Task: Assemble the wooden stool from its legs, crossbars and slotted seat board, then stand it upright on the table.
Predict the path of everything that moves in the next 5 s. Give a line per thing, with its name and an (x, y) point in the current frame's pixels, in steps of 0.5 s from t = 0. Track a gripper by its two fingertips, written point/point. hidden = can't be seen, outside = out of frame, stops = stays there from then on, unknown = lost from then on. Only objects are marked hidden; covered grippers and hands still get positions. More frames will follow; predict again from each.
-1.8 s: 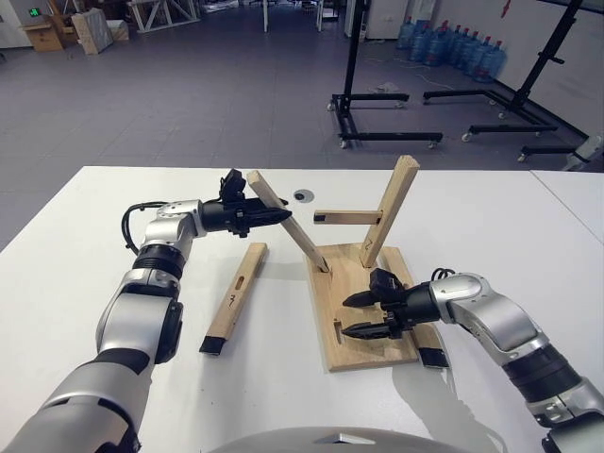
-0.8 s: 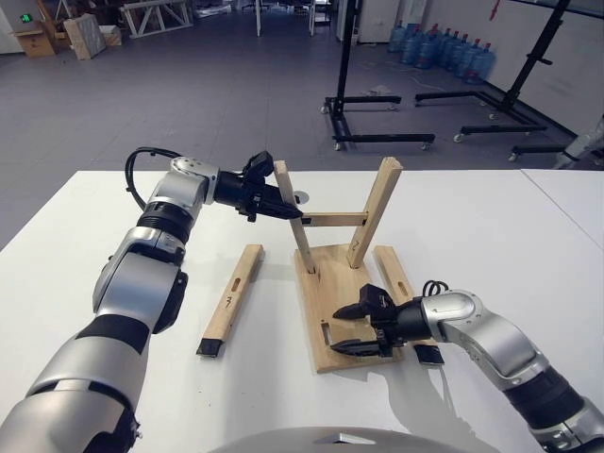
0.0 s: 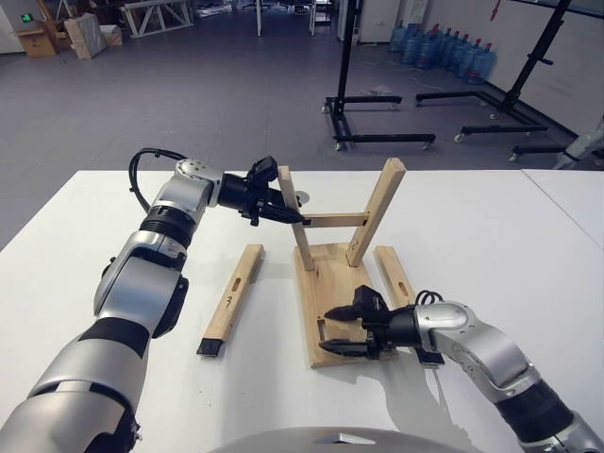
slotted wooden seat board: (342, 300) (344, 300) (345, 300) (346, 300) (347, 299) (347, 299) (343, 300) (338, 301) (337, 302) (355, 317) (353, 317)
plain wooden leg: (297, 220) (299, 220) (302, 221) (302, 220) (303, 219) (303, 219) (299, 219) (295, 220) (294, 221) (316, 229) (314, 228)
wooden leg marked 2: (374, 214) (376, 214) (379, 215) (381, 215) (382, 214) (382, 214) (378, 215) (372, 216) (371, 217) (400, 230) (397, 229)
wooden crossbar with black tips: (335, 220) (337, 220) (341, 222) (342, 222) (343, 222) (342, 222) (339, 222) (334, 223) (332, 224) (358, 236) (355, 234)
left gripper: (305, 220)/(301, 203) (307, 220)/(302, 203) (311, 221)/(306, 205) (311, 220)/(307, 204) (311, 219)/(308, 203) (311, 219)/(307, 203) (307, 219)/(304, 203) (304, 220)/(300, 204) (303, 222)/(299, 206) (327, 230)/(324, 213) (300, 228)/(294, 206)
right gripper: (318, 344)/(324, 315) (318, 147)/(348, 114) (314, 210)/(316, 183) (387, 150)/(408, 134) (438, 115)/(473, 107) (410, 146)/(438, 142) (406, 138)/(434, 139) (397, 139)/(427, 138) (394, 141)/(425, 137) (433, 144)/(464, 150) (439, 141)/(470, 146)

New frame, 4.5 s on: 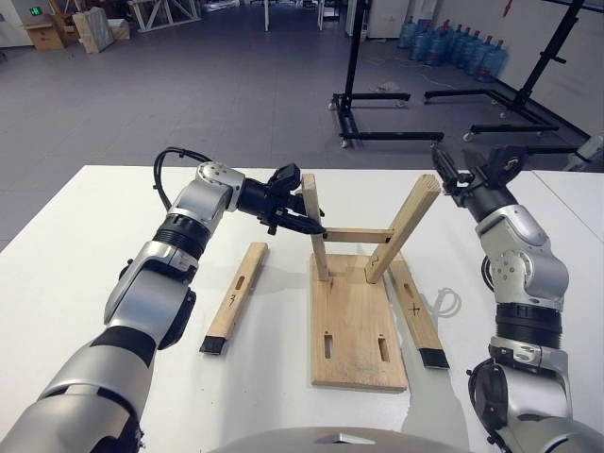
wooden crossbar with black tips: hidden hidden (160, 280) (160, 280) (160, 281) (171, 278) (237, 209) (310, 225) (328, 237) (368, 234) (409, 247)
left gripper: (327, 230)/(324, 213) (300, 228)/(294, 206) (267, 234)/(256, 210) (206, 269)/(182, 257) (169, 292)/(142, 287) (176, 286)/(157, 284) (241, 225)/(222, 220) (307, 241)/(294, 226) (323, 251)/(312, 235) (315, 267)/(298, 246) (301, 263)/(276, 242)
right gripper: (433, 144)/(464, 150) (439, 141)/(470, 146) (442, 148)/(473, 152) (434, 197)/(463, 202) (426, 225)/(454, 231) (419, 222)/(447, 226) (393, 250)/(407, 250) (353, 227)/(366, 231) (339, 216)/(352, 221) (377, 211)/(390, 215) (415, 226)/(427, 229)

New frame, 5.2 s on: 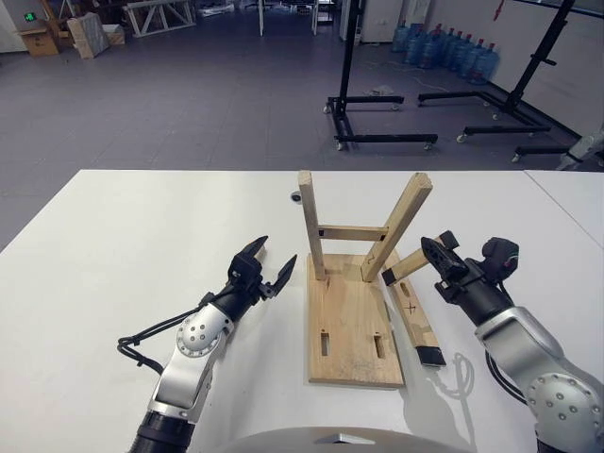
wooden crossbar with black tips: (420, 259) (429, 268) (430, 270) (430, 270) (431, 269) (431, 267) (431, 267) (427, 266) (427, 267) (429, 267) (423, 267)
left gripper: (297, 254)/(268, 236) (303, 253)/(274, 234) (303, 255)/(275, 236) (302, 258)/(274, 239) (299, 263)/(272, 244) (297, 268)/(269, 250) (297, 271)/(270, 253) (299, 271)/(272, 253) (296, 272)/(269, 255) (296, 277)/(268, 260) (296, 280)/(268, 263)
right gripper: (422, 238)/(433, 241) (428, 248)/(439, 249) (429, 251)/(441, 252) (430, 244)/(443, 244) (431, 225)/(448, 225) (432, 207)/(454, 205) (427, 198)/(451, 193) (416, 202)/(439, 193) (440, 215)/(464, 213) (426, 273)/(456, 270) (411, 317)/(439, 311)

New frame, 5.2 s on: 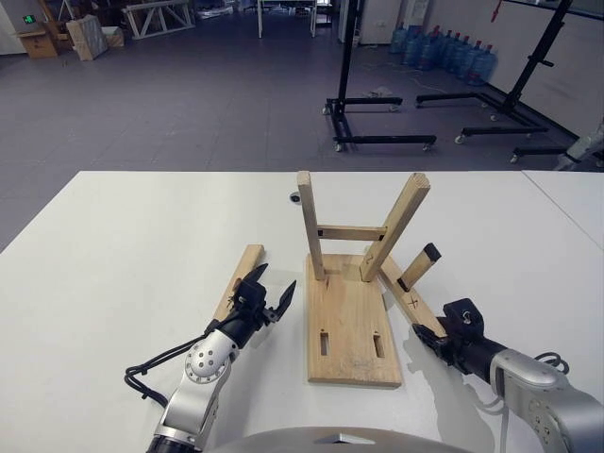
wooden crossbar with black tips: (419, 267) (470, 206) (499, 139) (450, 148) (373, 197) (351, 212) (345, 214) (316, 233) (361, 275) (374, 293) (375, 292)
wooden leg marked 4: (411, 299) (432, 231) (423, 164) (374, 182) (316, 239) (300, 255) (295, 253) (266, 257) (301, 280) (316, 293) (319, 289)
left gripper: (296, 279)/(268, 263) (291, 257)/(263, 243) (294, 242)/(270, 229) (287, 230)/(277, 220) (270, 211)/(277, 206) (271, 206)/(277, 204) (271, 204)/(276, 202) (257, 207)/(255, 200) (309, 240)/(307, 221) (331, 260)/(327, 240) (335, 262)/(332, 242)
right gripper: (412, 324)/(437, 317) (428, 259)/(451, 261) (426, 215)/(447, 221) (392, 240)/(409, 236) (349, 287)/(361, 268) (337, 300)/(347, 278) (331, 299)/(340, 278) (382, 267)/(384, 249) (417, 237)/(427, 231) (409, 240)/(418, 234) (407, 243)/(416, 235)

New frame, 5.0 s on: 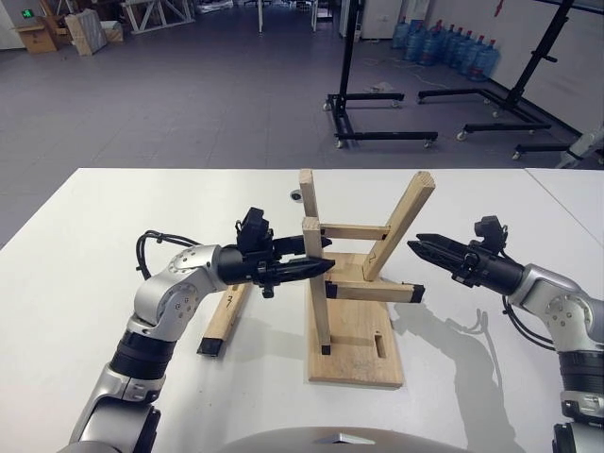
slotted wooden seat board: (351, 316) (359, 310) (359, 312) (354, 317) (355, 318) (355, 318) (358, 318) (370, 315) stops
plain wooden leg: (313, 226) (322, 222) (325, 223) (327, 225) (328, 225) (329, 225) (333, 225) (347, 222) stops
wooden leg marked 2: (396, 226) (402, 224) (407, 226) (410, 233) (411, 234) (412, 235) (416, 235) (430, 232) stops
wooden crossbar with black tips: (355, 232) (361, 227) (364, 229) (367, 233) (368, 234) (370, 234) (374, 235) (388, 232) stops
wooden crossbar with black tips: (375, 292) (381, 299) (377, 303) (369, 310) (372, 318) (376, 325) (382, 329) (399, 325) stops
wooden leg marked 4: (319, 289) (324, 299) (318, 301) (311, 303) (313, 309) (315, 315) (320, 319) (339, 312) stops
left gripper: (335, 262)/(332, 242) (340, 288)/(335, 260) (330, 295)/(327, 264) (319, 300)/(322, 271) (297, 302)/(295, 272) (276, 304)/(269, 273) (257, 301)/(244, 274) (251, 279)/(225, 273) (263, 288)/(239, 274) (255, 291)/(232, 281) (247, 292)/(226, 285)
right gripper: (407, 243)/(416, 235) (400, 246)/(409, 239) (385, 309)/(382, 281) (334, 315)/(350, 292) (333, 315)/(349, 292) (331, 315)/(348, 292) (333, 315)/(350, 291) (347, 315)/(361, 288) (346, 315)/(361, 288) (351, 308)/(368, 284) (362, 299)/(382, 279)

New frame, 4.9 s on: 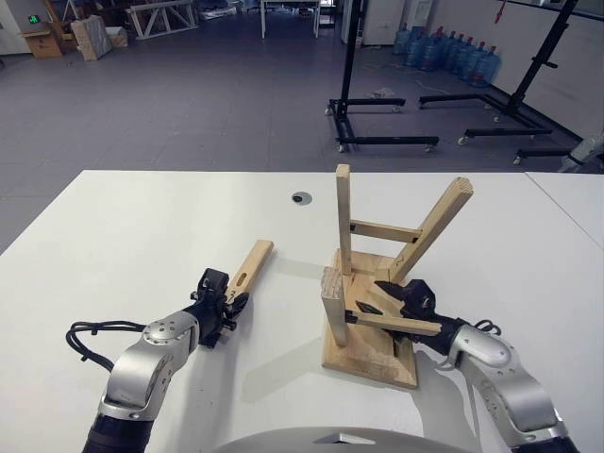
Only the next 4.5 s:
slotted wooden seat board: (369, 314) (368, 314) (364, 308) (354, 285) (347, 268) (341, 263) stops
plain wooden leg: (344, 222) (344, 222) (341, 217) (332, 201) (321, 189) (320, 183) stops
wooden leg marked 2: (428, 232) (427, 232) (422, 228) (406, 210) (391, 194) (389, 189) stops
wooden crossbar with black tips: (385, 231) (384, 231) (380, 227) (368, 210) (355, 196) (353, 190) stops
wooden crossbar with black tips: (397, 324) (397, 324) (390, 315) (373, 283) (364, 262) (354, 255) (353, 254) (353, 254) (355, 255) (358, 256)
wooden leg marked 3: (237, 291) (231, 280) (227, 270) (233, 257) (233, 245) (223, 220) (232, 125) (282, 155) (306, 181) (312, 189)
wooden leg marked 4: (336, 311) (335, 311) (330, 302) (320, 272) (314, 253) (305, 244) (304, 243) (304, 243) (307, 243) (310, 244)
left gripper: (248, 293)/(226, 287) (242, 282)/(220, 278) (240, 271)/(216, 268) (245, 259)/(223, 255) (245, 247)/(223, 244) (235, 223)/(212, 222) (249, 145)/(215, 137) (285, 176)/(263, 157) (299, 206)/(288, 179) (304, 214)/(293, 186)
right gripper: (355, 301)/(374, 281) (398, 333)/(415, 310) (406, 386)/(422, 360) (375, 346)/(393, 324) (372, 322)/(384, 299) (368, 313)/(378, 289) (397, 246)/(412, 231) (361, 154)/(375, 158) (341, 143)/(354, 148) (338, 142)/(350, 146)

